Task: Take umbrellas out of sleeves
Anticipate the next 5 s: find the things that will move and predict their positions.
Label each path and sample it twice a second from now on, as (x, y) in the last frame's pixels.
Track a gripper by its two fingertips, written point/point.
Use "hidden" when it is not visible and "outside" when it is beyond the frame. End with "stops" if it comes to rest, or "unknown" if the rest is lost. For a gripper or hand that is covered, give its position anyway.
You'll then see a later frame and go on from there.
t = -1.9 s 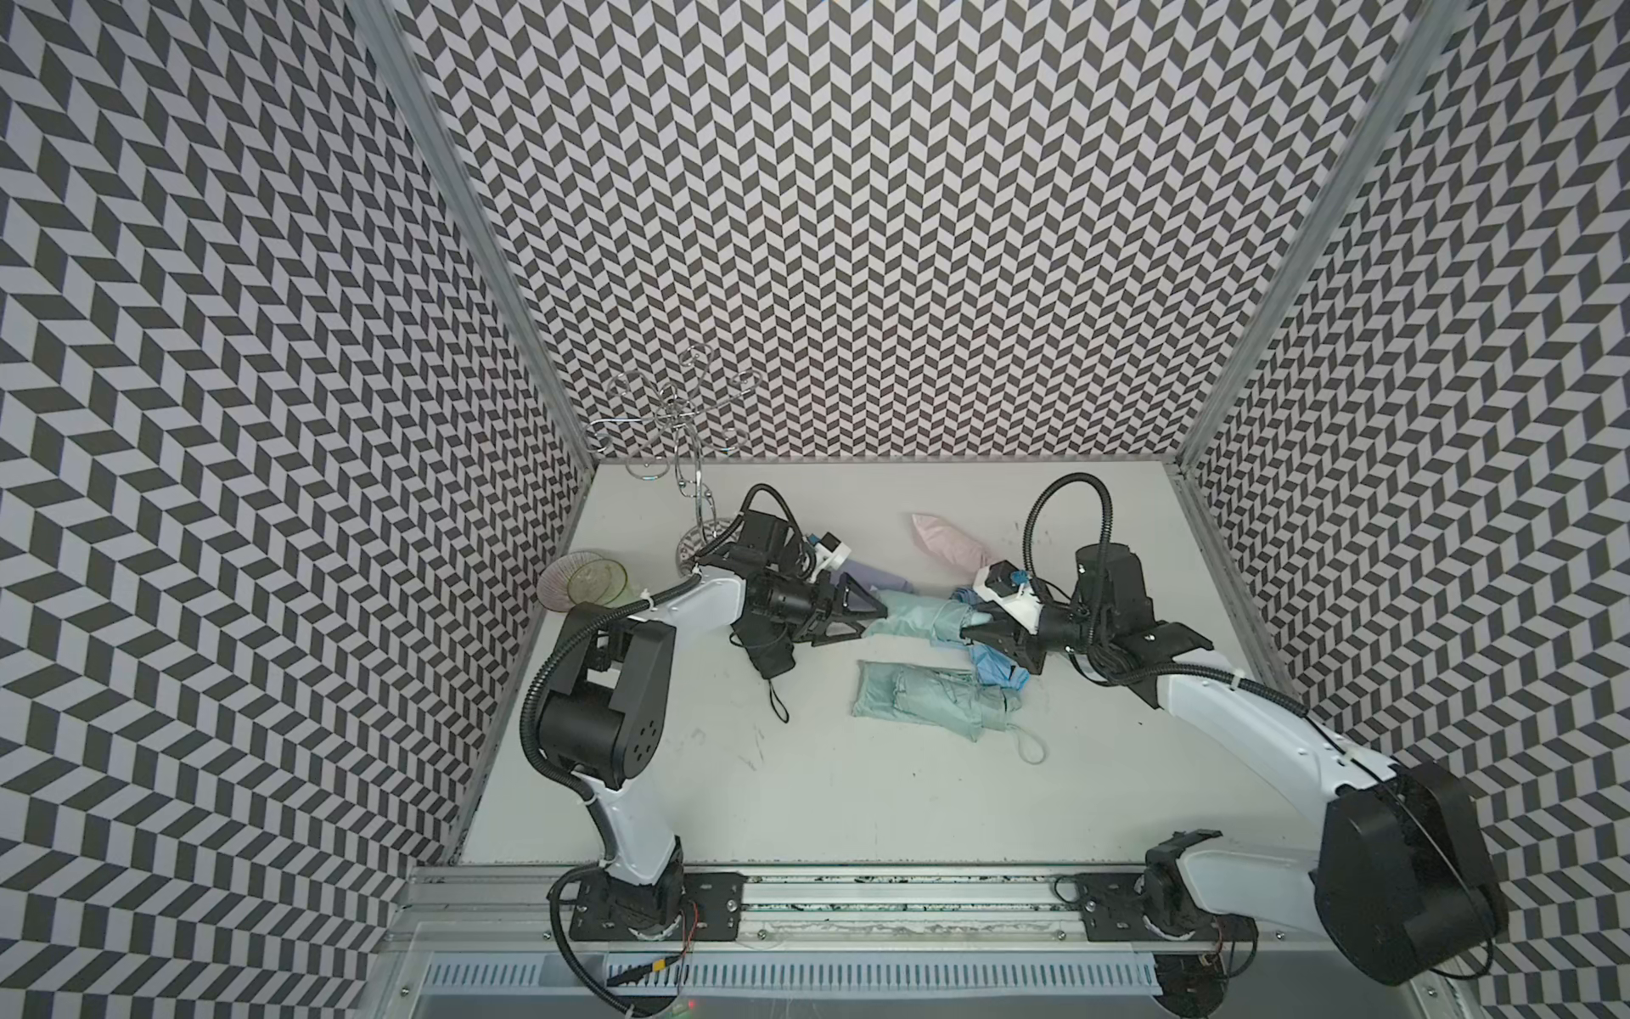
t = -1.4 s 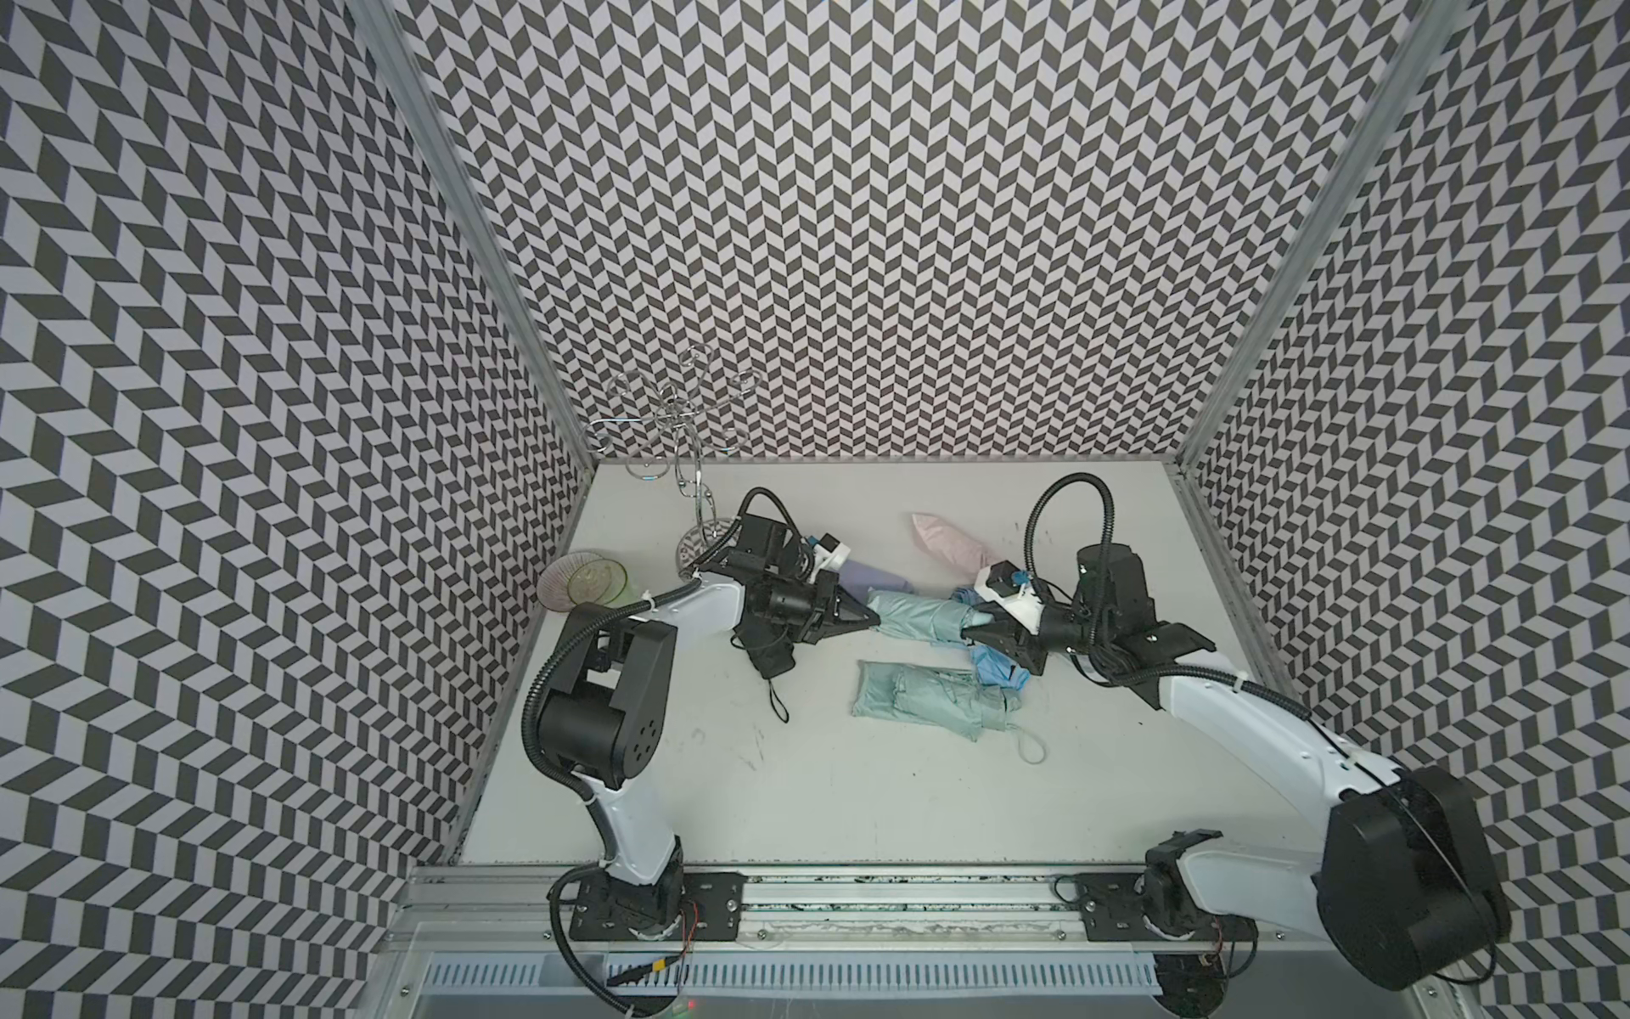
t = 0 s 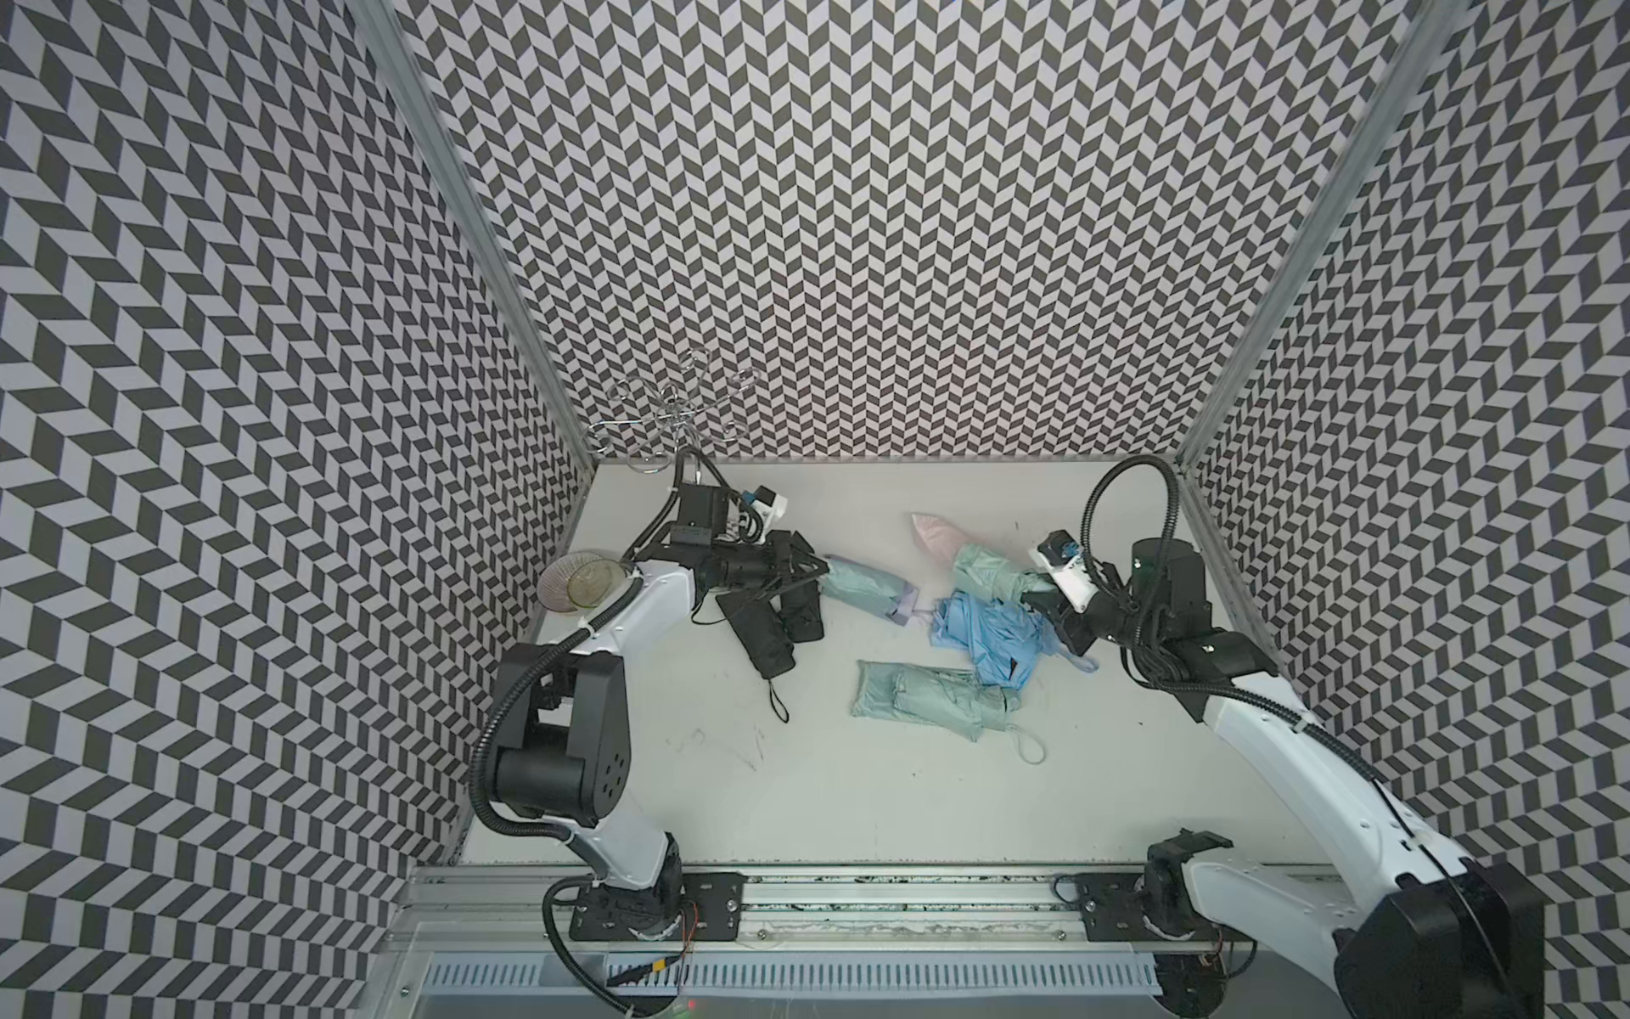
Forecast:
mint green umbrella: (1001, 578) (1065, 492) (1082, 509) (1067, 560) (1069, 588) (1088, 596) stops
mint green sleeve: (868, 588) (993, 553) (1053, 594) (1064, 611) stops
robot's left gripper: (827, 568)/(827, 568) (962, 535)/(962, 535) (1025, 592)/(1029, 591) (1000, 574)/(1025, 565) (917, 551)/(945, 543) (840, 566)/(868, 554) (838, 567)/(867, 554) (850, 583)/(879, 574) (859, 592)/(891, 588) (858, 593)/(890, 591) (872, 579)/(906, 583)
robot's right gripper: (1026, 594)/(1039, 580) (1081, 515)/(1099, 509) (1098, 530)/(1115, 529) (1086, 574)/(1102, 574) (1085, 605)/(1100, 607) (1093, 602)/(1123, 610) (1075, 512)/(1133, 509) (958, 544)/(1002, 524) (945, 552)/(986, 530) (949, 560)/(970, 547) (961, 532)/(979, 524)

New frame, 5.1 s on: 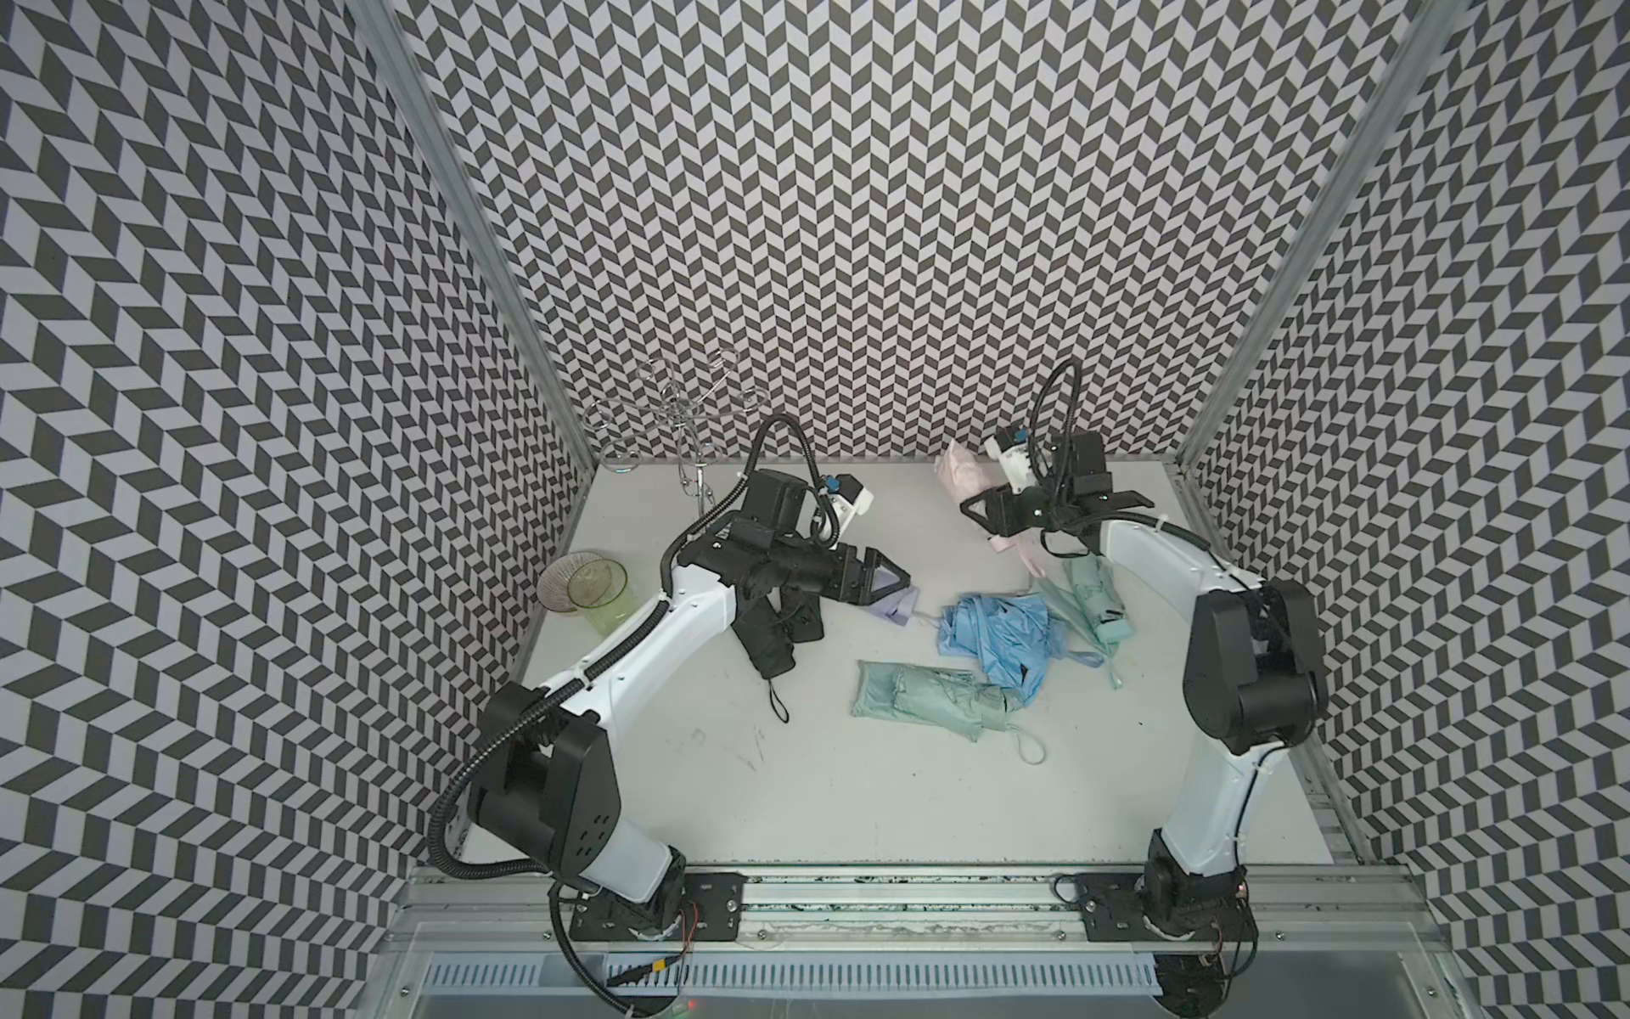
pink umbrella: (993, 509) (983, 576) (961, 607) (950, 621) (946, 623) (948, 624) (940, 601) (935, 576) stops
pink sleeve: (983, 497) (973, 560) (951, 593) (938, 608) (933, 610) (935, 611) (927, 588) (919, 566) stops
robot's left gripper: (871, 572)/(907, 579) (870, 558)/(904, 571) (880, 569)/(901, 580) (897, 582)/(913, 594) (904, 597)/(912, 601) (910, 605)/(912, 606) (899, 579)/(901, 577) stops
robot's right gripper: (962, 506)/(978, 500) (960, 576)/(968, 573) (935, 625)/(937, 619) (919, 631)/(919, 623) (916, 636)/(916, 629) (916, 636)/(917, 624) (963, 569)/(990, 539) (974, 643)/(996, 606) (963, 627)/(983, 593) (960, 622)/(974, 599) (959, 614)/(969, 598)

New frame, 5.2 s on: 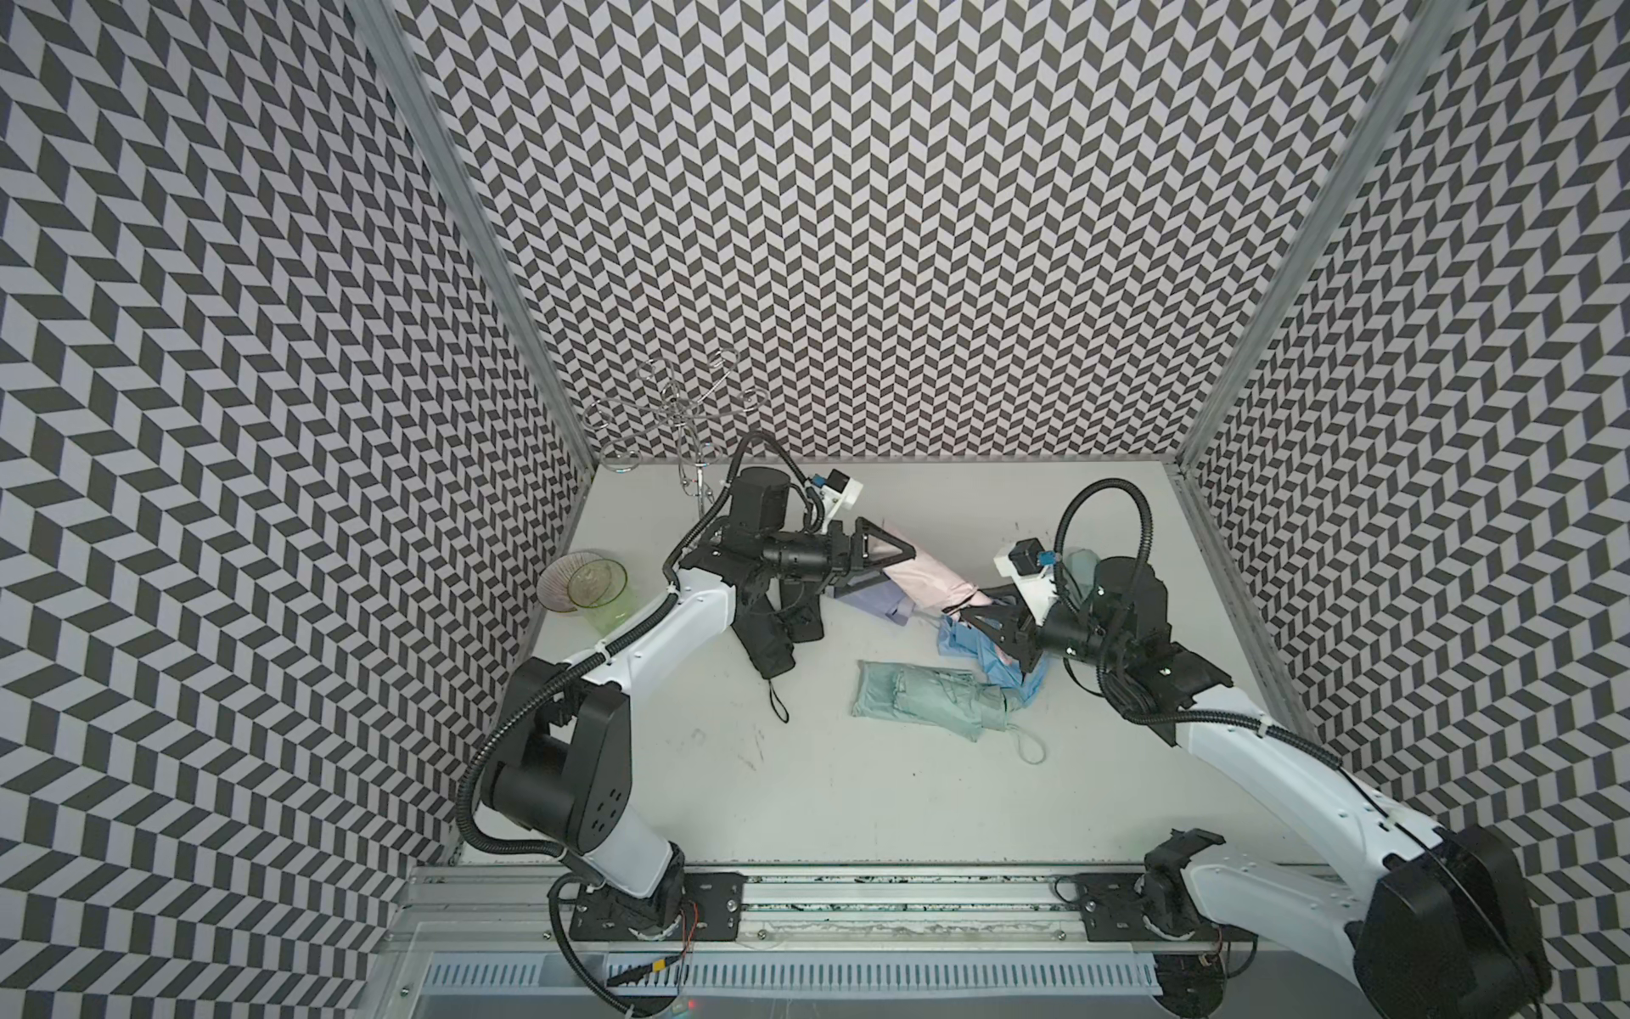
pink umbrella: (940, 583) (930, 588) (932, 599) (927, 604) (927, 604) (927, 604) (958, 594) (998, 553) (1009, 502) (996, 469) (981, 492)
pink sleeve: (927, 576) (917, 583) (917, 591) (912, 599) (911, 598) (904, 594) (894, 576) (876, 560) (892, 557) (945, 547) (942, 545)
robot's left gripper: (891, 571)/(912, 551) (842, 560)/(880, 558) (841, 563)/(870, 561) (855, 569)/(872, 568) (868, 585)/(868, 585) (852, 573)/(853, 573) (827, 560)/(828, 560) (825, 554)/(826, 554) (844, 546)/(845, 546) (901, 536)/(901, 535) (906, 532)/(907, 531)
robot's right gripper: (960, 611)/(969, 598) (966, 599)/(970, 596) (974, 610)/(974, 610) (967, 616)/(968, 616) (966, 615)/(967, 616) (966, 617)/(969, 618) (991, 598)/(996, 599) (1035, 558)/(1046, 559) (1047, 507)/(1057, 509) (1035, 475)/(1044, 478) (1019, 499)/(1026, 503)

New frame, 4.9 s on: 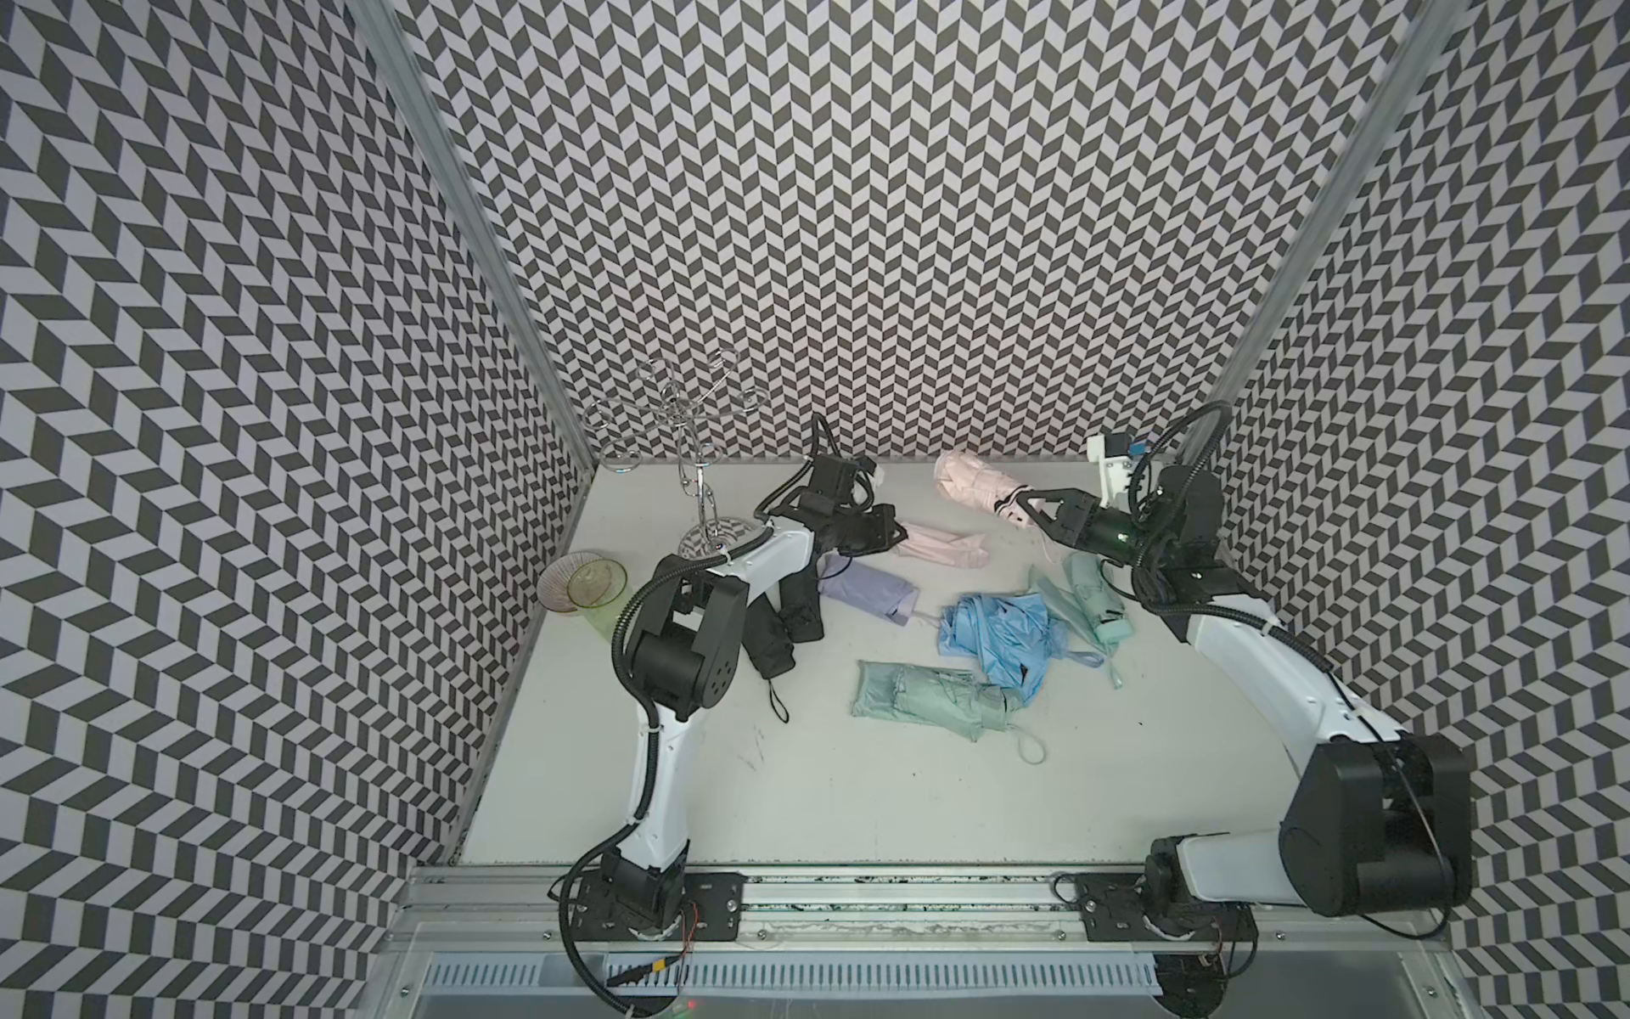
pink umbrella: (983, 489) (967, 511) (950, 533) (953, 545) (961, 554) stops
lavender umbrella: (876, 594) (876, 594) (876, 594) (876, 594) (876, 594) (876, 594) (873, 591) (873, 586) (902, 588) (912, 578) (891, 627)
lavender sleeve: (868, 591) (868, 591) (868, 591) (868, 591) (868, 591) (868, 591) (866, 586) (865, 581) (895, 583) (904, 571) (884, 622)
robot's left gripper: (905, 533)/(906, 533) (898, 533)/(912, 529) (871, 535)/(899, 526) (885, 544)/(918, 539) (857, 562)/(899, 563) (817, 583)/(866, 596) (801, 615)/(852, 632) (792, 617)/(845, 633) (807, 608)/(859, 618) (841, 590)/(878, 583) (854, 606)/(879, 595)
robot's right gripper: (1021, 495)/(1028, 498) (1004, 521)/(1010, 525) (985, 532)/(991, 537) (974, 550)/(983, 556) (971, 522)/(1010, 519) (876, 598)/(909, 562) (872, 616)/(899, 577) (868, 604)/(881, 586) (901, 602)/(916, 588) (909, 607)/(923, 587) (894, 650)/(905, 624)

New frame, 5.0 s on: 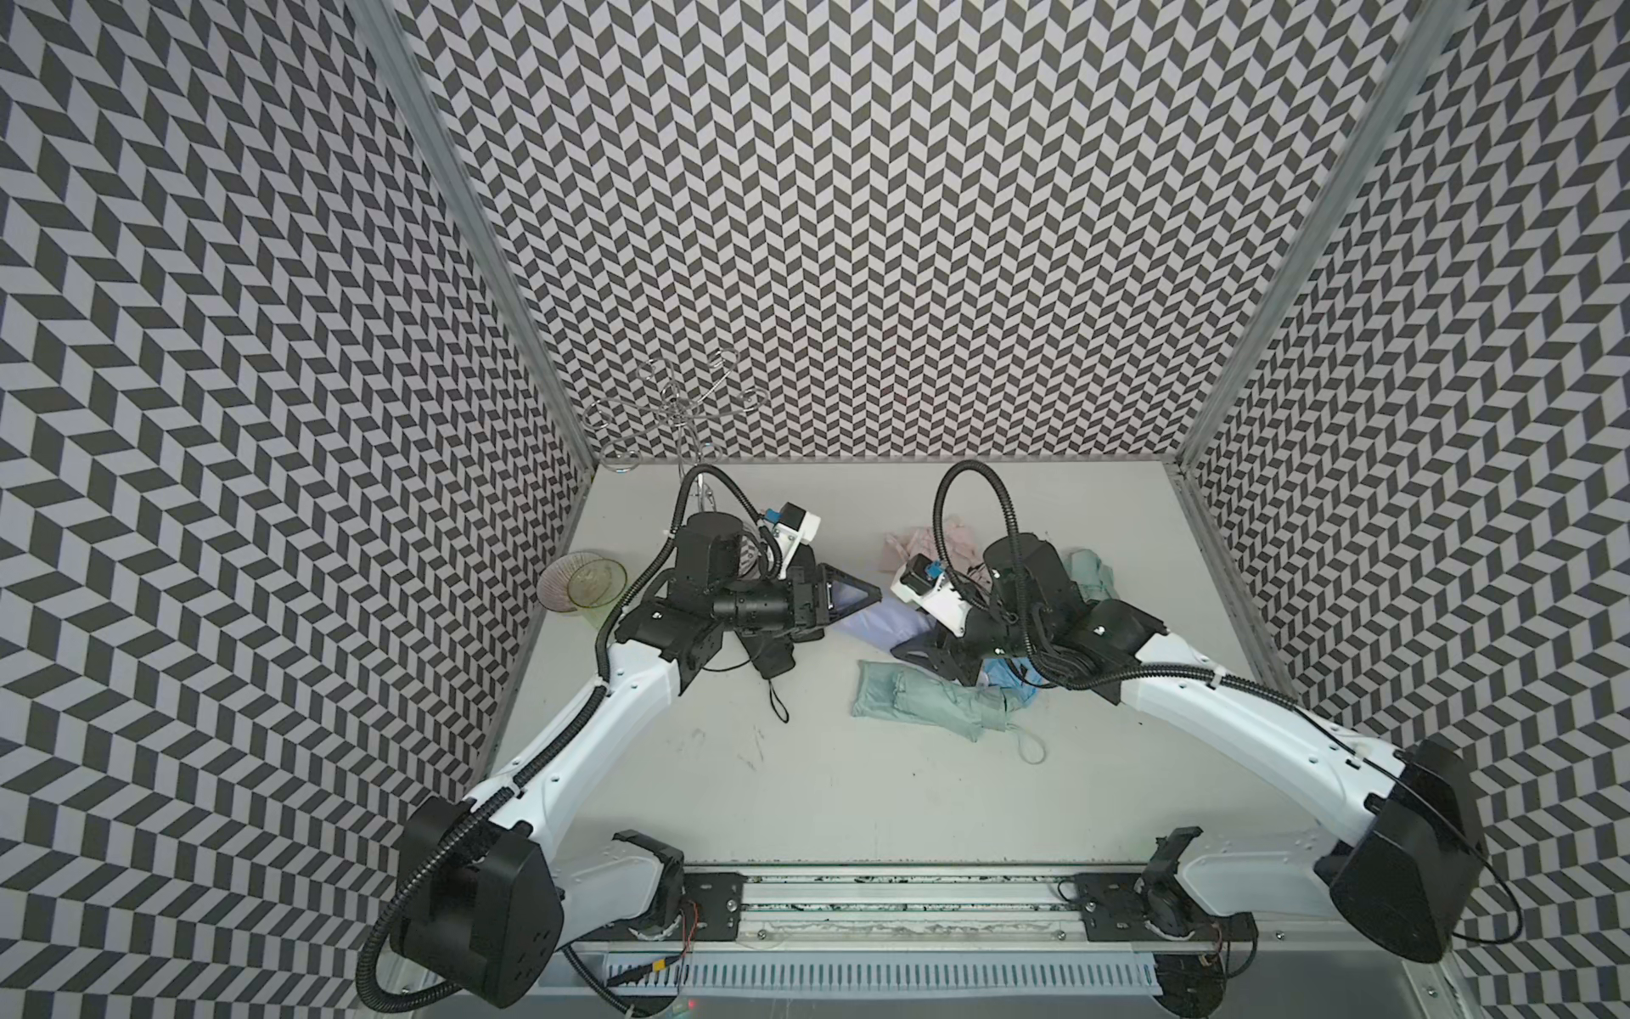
lavender sleeve: (884, 622) (884, 619) (884, 617) (882, 601) (881, 594) (881, 599) (881, 603) (881, 608) (875, 613) (867, 616) (849, 613)
robot's left gripper: (854, 606)/(879, 595) (864, 608)/(872, 604) (858, 600)/(863, 596) (851, 579)/(854, 574) (854, 580)/(856, 575) (855, 582)/(857, 578) (857, 586)/(858, 582) (859, 592)/(860, 588) (839, 593)/(852, 578) (834, 592)/(839, 590) (818, 594)/(819, 594)
robot's right gripper: (894, 650)/(905, 624) (898, 652)/(908, 626) (910, 588)/(951, 546) (964, 595)/(975, 604) (945, 622)/(949, 627) (935, 630)/(938, 635) stops

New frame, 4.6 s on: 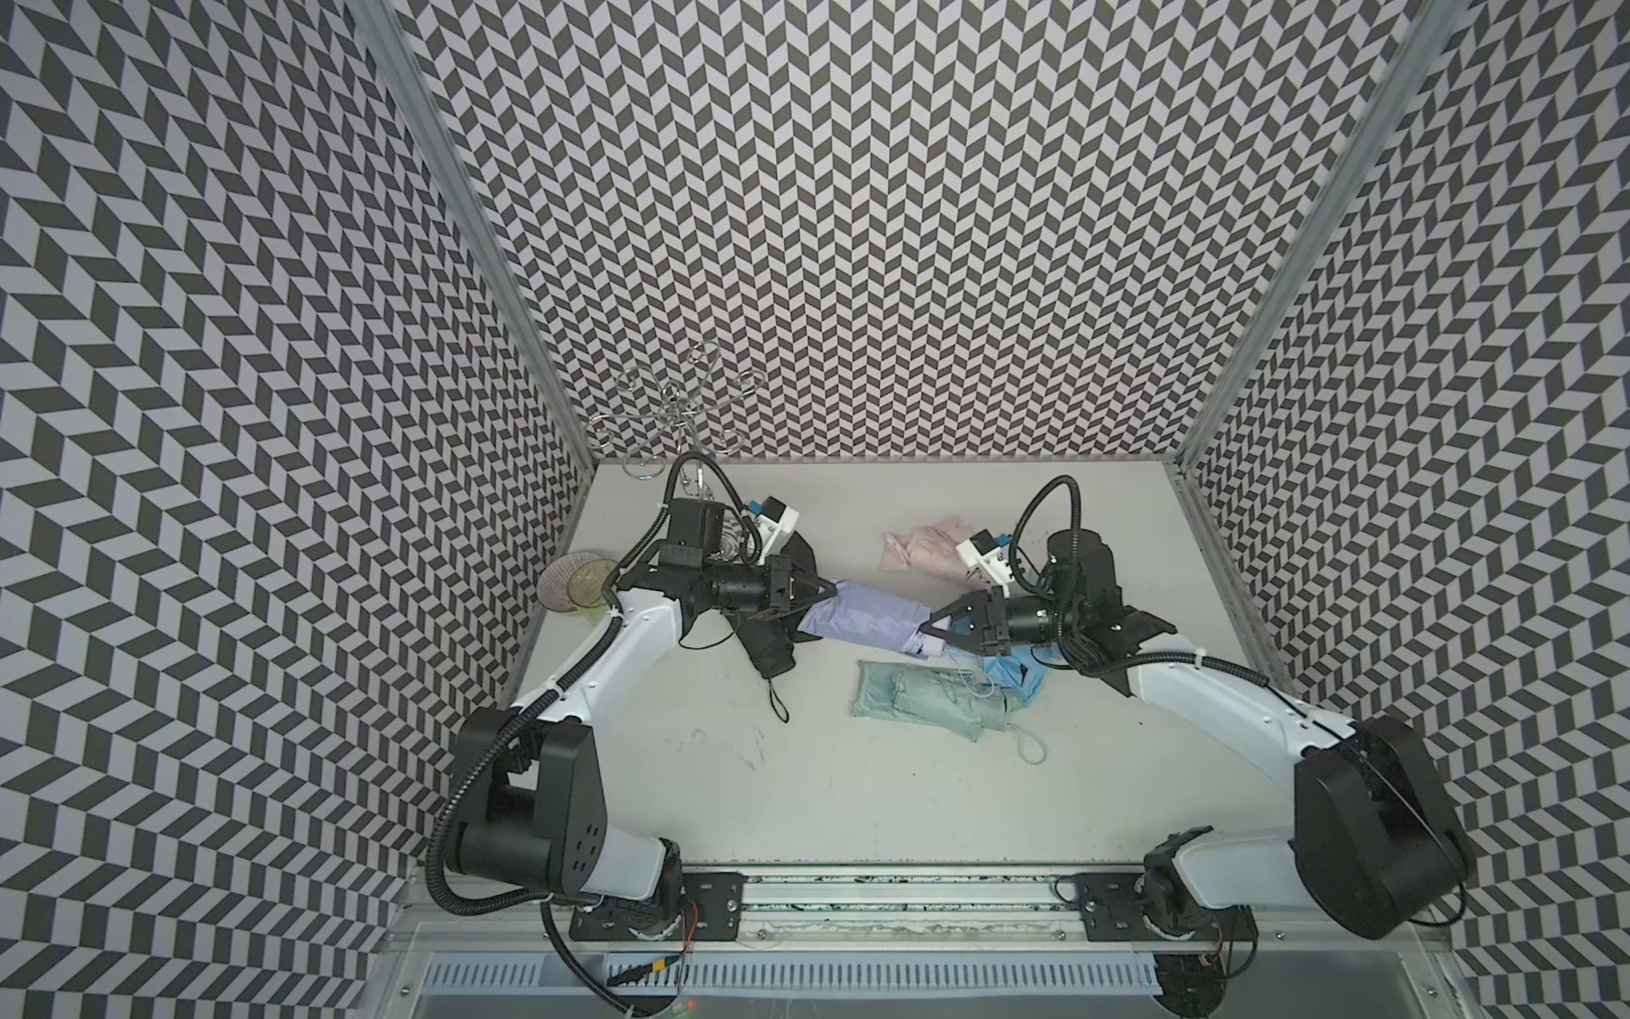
lavender umbrella: (879, 619) (886, 621) (922, 589) (948, 538) (948, 526) (944, 540) (940, 551) (937, 560) (909, 606) (894, 629) (890, 629)
lavender sleeve: (866, 616) (846, 613) (818, 611) (831, 610) (860, 613) (879, 621) (883, 622) (879, 619) stops
robot's left gripper: (834, 592)/(836, 591) (812, 592)/(812, 592) (778, 583)/(778, 583) (783, 586)/(784, 586) (845, 585)/(846, 585) (852, 595)/(854, 594) (834, 598)/(867, 585) (809, 591)/(854, 580) (786, 609)/(835, 599) (759, 631)/(809, 618) (755, 642)/(808, 627)
robot's right gripper: (920, 627)/(923, 632) (927, 625)/(930, 630) (959, 606)/(962, 611) (988, 534)/(993, 537) (982, 536)/(987, 540) (976, 551)/(980, 555) (974, 563)/(978, 568) (968, 572)/(973, 577) (936, 610)/(942, 615) (918, 630)/(924, 635) (912, 611)/(928, 618)

